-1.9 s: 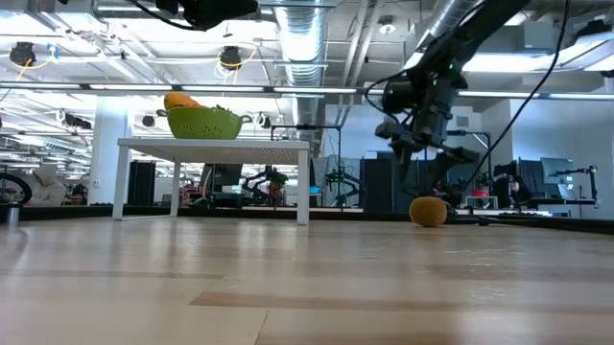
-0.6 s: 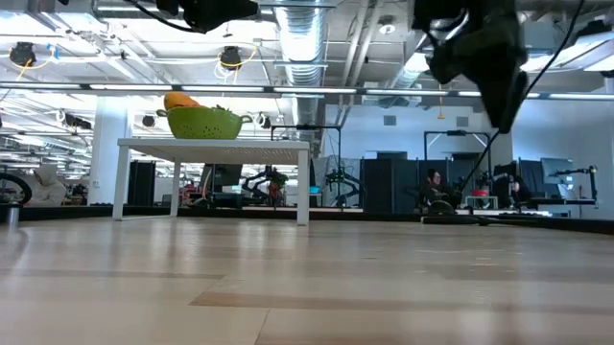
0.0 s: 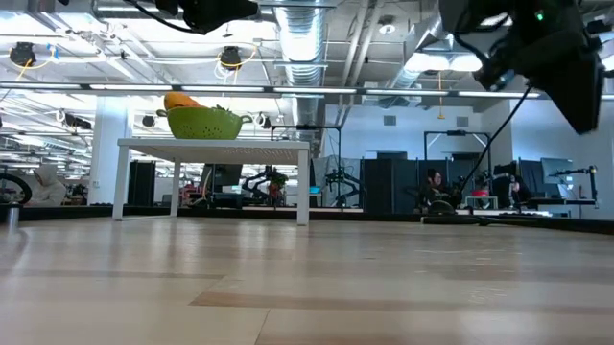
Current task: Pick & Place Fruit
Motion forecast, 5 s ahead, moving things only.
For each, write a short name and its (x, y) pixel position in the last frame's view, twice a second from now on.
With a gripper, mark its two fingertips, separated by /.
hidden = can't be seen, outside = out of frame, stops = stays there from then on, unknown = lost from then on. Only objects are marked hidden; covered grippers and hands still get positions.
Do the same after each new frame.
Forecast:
brown kiwi fruit: hidden hidden (612, 217) (611, 217) (556, 177) (465, 109) (413, 66) (387, 39) (361, 13) (353, 6) (351, 6)
robot's left gripper: (256, 8)/outside (256, 9)/outside (256, 9)/outside (256, 8)/outside (256, 8)/outside (254, 16)/outside (268, 1)/(244, 8) outside (307, 13)/outside (333, 12)/outside (352, 5)/outside
robot's right gripper: (580, 134)/(588, 131) outside outside outside outside (472, 155)/(473, 184) (384, 22)/(374, 68) (367, 5)/(353, 48) (340, 6)/(328, 38) (330, 3)/(319, 33) outside/(319, 27)

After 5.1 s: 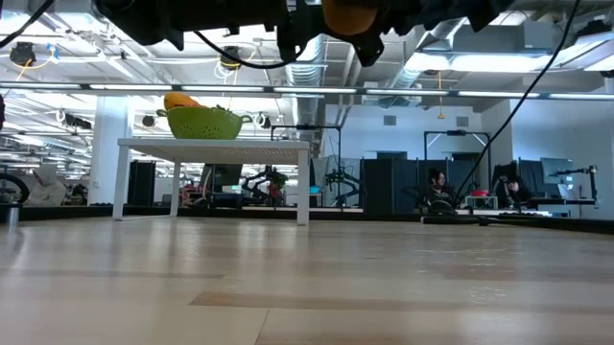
brown kiwi fruit: (351, 6) (350, 3) (345, 18) (305, 29) (246, 50) (221, 92) (236, 104) stops
robot's left gripper: (353, 6)/outside outside (355, 3)/outside (319, 14)/outside (235, 38)/(245, 35) (220, 82)/(233, 84) (236, 102)/(248, 104) (235, 100)/(251, 103) (230, 51)/(248, 46) (278, 26)/(276, 1) (294, 33)/(284, 2)
robot's right gripper: outside/(319, 27) outside/(316, 25) (340, 24)/(328, 58) (360, 53)/(351, 89) (352, 62)/(349, 97) (352, 62)/(349, 96) (352, 62)/(349, 96) (352, 62)/(349, 96) (367, 105)/(369, 127) (425, 166)/(442, 168) (439, 173)/(459, 171)

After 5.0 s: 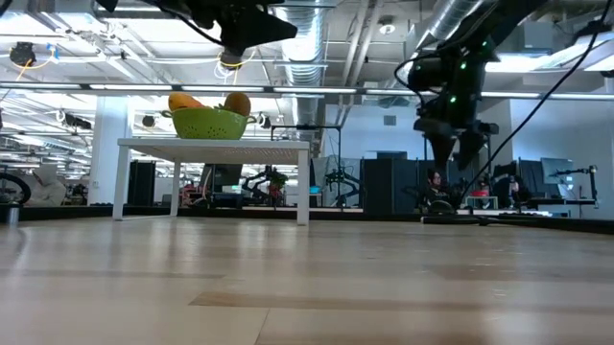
black-handled knife: (468, 220) (468, 220) (468, 220) (470, 220) (467, 220) (456, 210) (415, 164) (374, 117) (372, 101) (375, 81) (388, 55)
robot's left gripper: (294, 33)/(284, 2) (298, 32)/outside (299, 29)/outside (299, 29)/outside (299, 29)/outside (296, 30)/outside outside outside outside (254, 53)/(234, 31) (322, 25)/(300, 35)
robot's right gripper: (439, 173)/(459, 171) (453, 220)/(470, 214) (438, 227)/(455, 225) (435, 232)/(448, 231) (439, 232)/(443, 232) (413, 216)/(416, 216) (367, 161)/(368, 163) (327, 104)/(326, 107) (313, 89)/(306, 89) (359, 49)/(345, 52) outside

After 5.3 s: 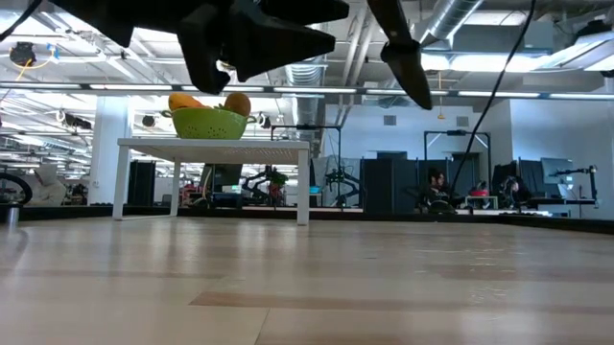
black-handled knife: (395, 40) (422, 61) (313, 140) (323, 180) (319, 198) (310, 211) (302, 224) stops
robot's left gripper: (346, 14)/(333, 45) (301, 24)/(285, 29) outside outside outside (235, 42)/(228, 16) (271, 119)/(283, 104) (280, 162)/(299, 153) (286, 186)/(310, 182) (284, 225)/(310, 225) (283, 240)/(302, 244)
robot's right gripper: outside (388, 24)/(372, 31) (284, 111)/(276, 111) (289, 169)/(282, 167) (278, 160)/(271, 159) (387, 118)/(383, 124) (416, 84)/(415, 87) (442, 54)/(442, 54) outside outside outside

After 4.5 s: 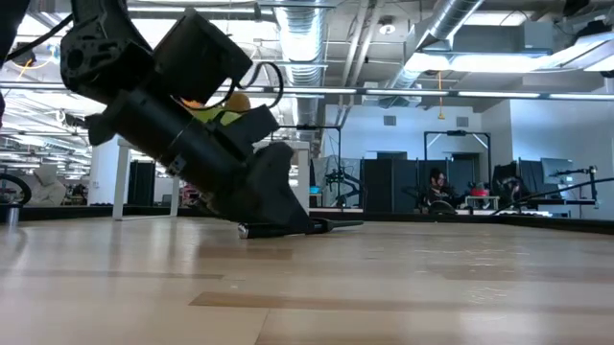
black-handled knife: (300, 227) (300, 227) (299, 227) (302, 131) (276, 93) (268, 118) (262, 134) stops
robot's left gripper: (284, 225)/(310, 225) (283, 240)/(302, 244) (288, 242)/(296, 244) (320, 155)/(327, 153) (279, 85)/(286, 83) (264, 119)/(272, 117) (263, 140)/(271, 139) (260, 124)/(276, 120) (262, 53)/(265, 45) (151, 19)/(151, 19) (123, 46)/(123, 46)
robot's right gripper: outside outside outside outside outside outside outside outside outside outside (500, 32)/(498, 34)

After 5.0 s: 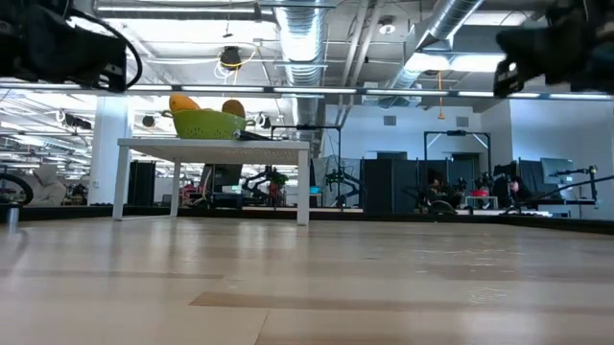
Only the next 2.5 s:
robot's left gripper: (123, 46)/(123, 46) (131, 64)/(131, 64) (159, 94)/(159, 93) (161, 124)/(161, 124) (162, 112)/(161, 112) (157, 65)/(157, 65)
robot's right gripper: (500, 32)/(498, 34) (491, 70)/(489, 71) (482, 89)/(481, 90) stops

